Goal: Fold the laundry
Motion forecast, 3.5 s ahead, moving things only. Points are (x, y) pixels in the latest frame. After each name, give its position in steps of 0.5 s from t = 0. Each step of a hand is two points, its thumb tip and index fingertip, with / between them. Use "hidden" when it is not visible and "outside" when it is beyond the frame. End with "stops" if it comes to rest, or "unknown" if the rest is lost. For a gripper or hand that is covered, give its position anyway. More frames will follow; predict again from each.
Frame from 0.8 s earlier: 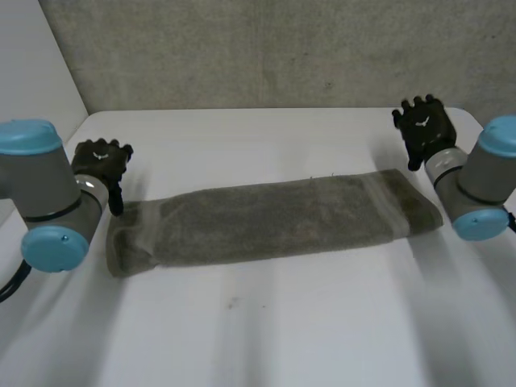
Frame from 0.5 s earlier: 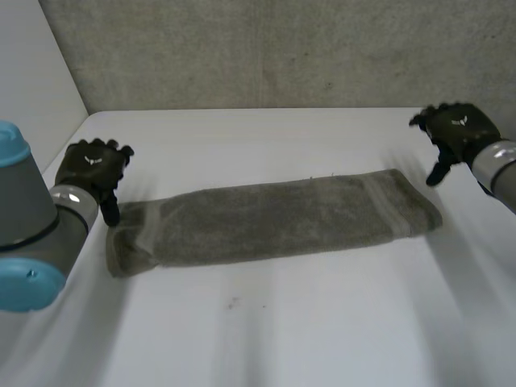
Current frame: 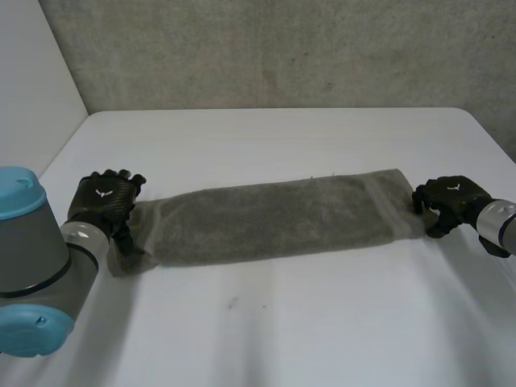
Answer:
gray-green towel: (272, 221) (342, 230) (342, 234) (315, 238) (305, 240) (306, 237) (271, 244) (275, 245)
left robot hand: (128, 252)/(143, 180) (135, 260)/(152, 189) (135, 260)/(152, 185) (154, 247)/(173, 170) (237, 243)/(260, 158) (229, 290)/(252, 214) (167, 257)/(177, 177) (253, 262)/(266, 185)
right robot hand: (431, 234)/(418, 208) (513, 234)/(510, 203) (415, 179)/(390, 135) (329, 226)/(293, 166) (369, 260)/(342, 193) (389, 232)/(368, 193) (242, 262)/(214, 227) (317, 250)/(298, 185)

